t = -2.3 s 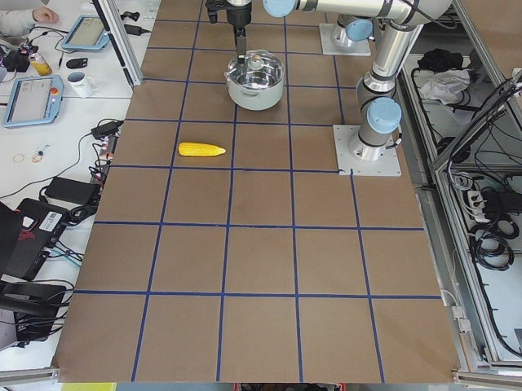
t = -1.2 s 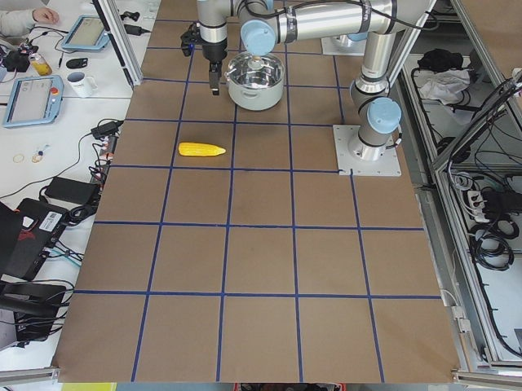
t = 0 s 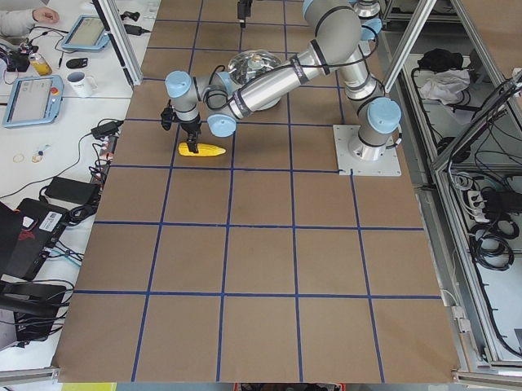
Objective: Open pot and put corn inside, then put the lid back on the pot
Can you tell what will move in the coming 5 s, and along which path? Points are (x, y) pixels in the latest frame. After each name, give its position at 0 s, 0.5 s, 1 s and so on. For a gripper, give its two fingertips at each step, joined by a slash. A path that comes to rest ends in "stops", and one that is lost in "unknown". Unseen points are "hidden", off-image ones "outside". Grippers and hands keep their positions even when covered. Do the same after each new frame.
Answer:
yellow corn cob: (201, 150) (201, 150) (200, 148) (200, 144) (207, 117) (213, 91) (222, 66) (241, 52) (249, 58) (251, 64) (253, 69)
left gripper: (194, 153)/(195, 142) (197, 159)/(198, 146) (197, 159)/(198, 147) (198, 156)/(199, 144) (206, 130)/(206, 119) (213, 104)/(213, 94) (223, 79)/(223, 70) (241, 65)/(241, 57) (249, 70)/(248, 62) (251, 75)/(250, 66) (253, 78)/(251, 70)
right gripper: (242, 28)/(243, 20) (245, 56)/(246, 48) (248, 64)/(249, 56) (250, 67)/(251, 59) outside outside outside outside outside outside outside

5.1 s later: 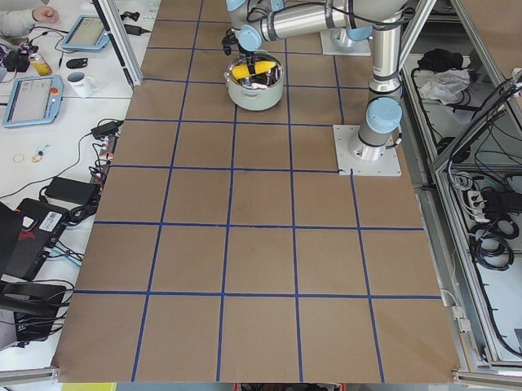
left gripper: (253, 79)/(251, 71) (245, 74)/(244, 65) (236, 69)/(238, 59) (230, 68)/(232, 56) (229, 74)/(230, 62) (228, 79)/(227, 67) stops

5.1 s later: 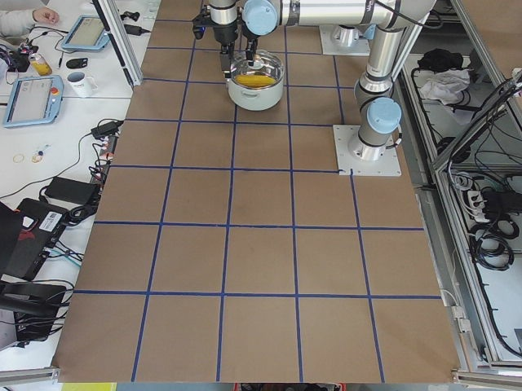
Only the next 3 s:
right gripper: (250, 66)/(251, 58) (249, 60)/(250, 52) (248, 55)/(248, 47) outside outside outside outside

